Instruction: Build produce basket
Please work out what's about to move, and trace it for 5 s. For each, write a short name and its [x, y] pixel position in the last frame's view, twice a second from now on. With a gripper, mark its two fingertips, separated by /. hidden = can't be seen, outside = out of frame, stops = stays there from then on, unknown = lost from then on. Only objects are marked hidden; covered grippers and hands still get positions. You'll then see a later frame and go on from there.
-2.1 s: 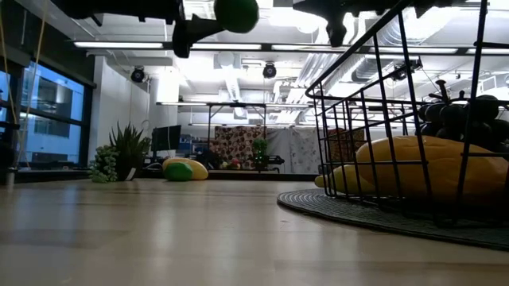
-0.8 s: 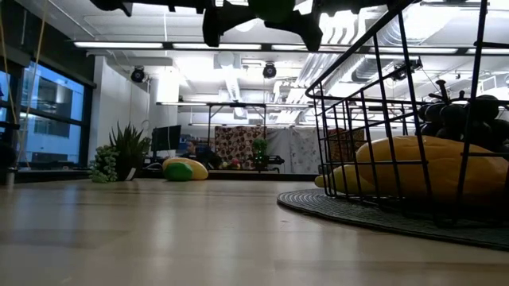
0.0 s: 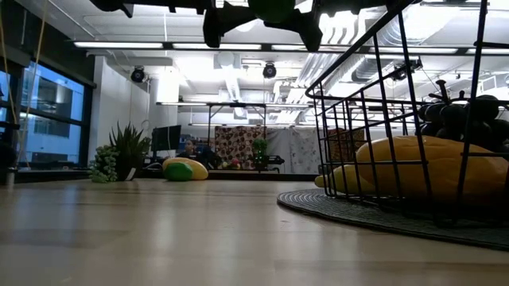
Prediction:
green avocado: [272, 2] [271, 1] [300, 3] [347, 17] [352, 1] [354, 1] [368, 4] [392, 33] [394, 103] [393, 116] [382, 119]
bunch of dark grapes: [465, 125] [465, 125] [465, 125] [465, 125] [465, 125] [465, 125] [465, 125] [466, 125] [468, 124] [478, 130] [478, 130]
robot's left gripper: [265, 10]/outside [265, 18]/outside [213, 15]/outside [198, 2]/outside [235, 6]/outside [233, 3]/outside [230, 9]/outside [228, 17]/outside stops
robot's right gripper: outside/[267, 16] outside/[266, 15] outside/[294, 18] [345, 4]/[339, 33] outside/[341, 13] outside/[342, 12] outside/[366, 21] [397, 17]/[385, 61] [396, 99]/[386, 123] [395, 121]/[384, 137] [394, 120]/[384, 138]

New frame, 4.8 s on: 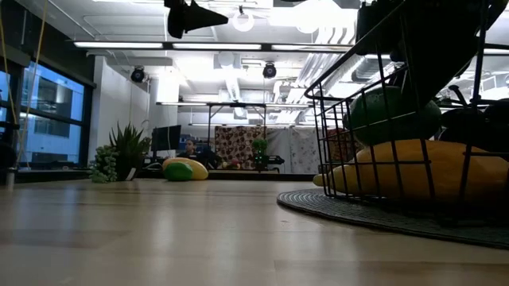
green avocado: [392, 116] [367, 122] [360, 125] stops
robot's left gripper: [228, 18]/outside [228, 18]/outside [228, 17]/outside [228, 2]/outside outside outside outside outside outside outside outside
robot's right gripper: [394, 121]/[384, 137] [401, 104]/[383, 131] [394, 35]/[387, 70] outside/[360, 34] outside/[348, 1] outside/[339, 16] outside/[339, 16] [335, 6]/[339, 49] [363, 108]/[398, 116] [374, 142]/[403, 152] [386, 156]/[410, 166]

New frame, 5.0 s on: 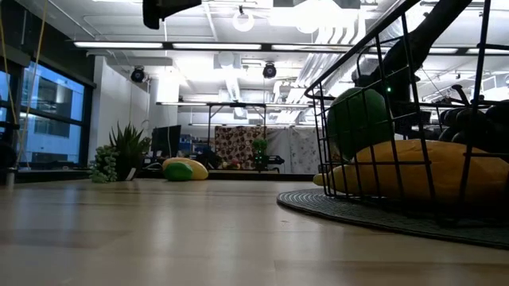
green avocado: hidden hidden hidden hidden [362, 75] [340, 20] hidden hidden hidden hidden hidden
robot's left gripper: outside [200, 3]/outside [200, 4]/outside [200, 5]/outside [203, 0]/outside outside outside outside outside outside outside
robot's right gripper: [386, 156]/[410, 166] [386, 163]/[407, 174] [392, 165]/[409, 174] [386, 165]/[405, 173] [368, 123]/[389, 132] [334, 22]/[344, 46] outside outside outside outside/[425, 43] [458, 77]/[420, 95]

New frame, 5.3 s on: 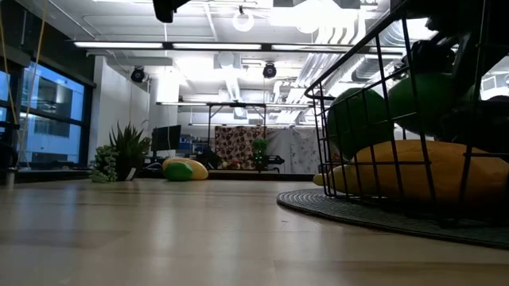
green avocado: [429, 104] [425, 113] [421, 121] [417, 130] stops
robot's left gripper: outside outside outside outside outside outside outside outside outside outside [205, 26]/outside
robot's right gripper: [448, 95]/[415, 107] [428, 100]/[408, 111] [429, 99]/[406, 111] [433, 97]/[406, 112] outside/[399, 36] outside/[415, 28] outside/[374, 11] outside/[346, 20] outside/[346, 18] outside/[342, 25] [343, 1]/[338, 34]

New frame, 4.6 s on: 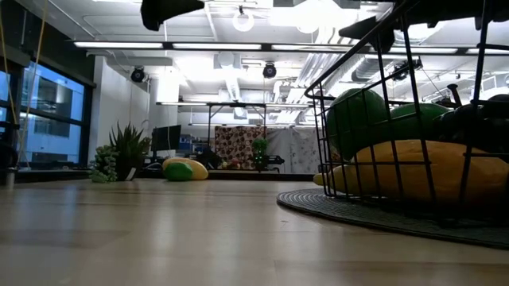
green avocado: [178, 172] [178, 172] [178, 172] [178, 172] [178, 172] [179, 172] [185, 167] [214, 89] [213, 16] [199, 0] [199, 1]
robot's left gripper: [205, 2]/outside [209, 34]/[226, 4] [188, 113]/[206, 112] [176, 152]/[188, 158] [177, 166]/[188, 174] [178, 167]/[188, 174] [181, 168]/[187, 173] [208, 113]/[217, 110] outside [207, 4]/outside [207, 4]/outside
robot's right gripper: outside/[340, 29] [343, 2]/[338, 35] [342, 2]/[339, 39] [340, 12]/[341, 49] [339, 14]/[342, 50] [339, 16]/[342, 51] [339, 16]/[343, 53] [339, 17]/[343, 53] [339, 16]/[343, 52] [341, 6]/[340, 43] [341, 6]/[340, 43]

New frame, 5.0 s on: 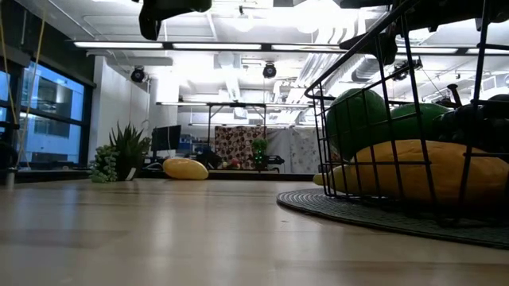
robot's left gripper: [207, 4]/outside [207, 4]/outside outside outside outside outside outside [291, 0]/outside outside outside [287, 13]/outside
robot's right gripper: [341, 6]/[340, 43] [341, 2]/[339, 40] outside/[321, 19] outside outside outside outside outside stops

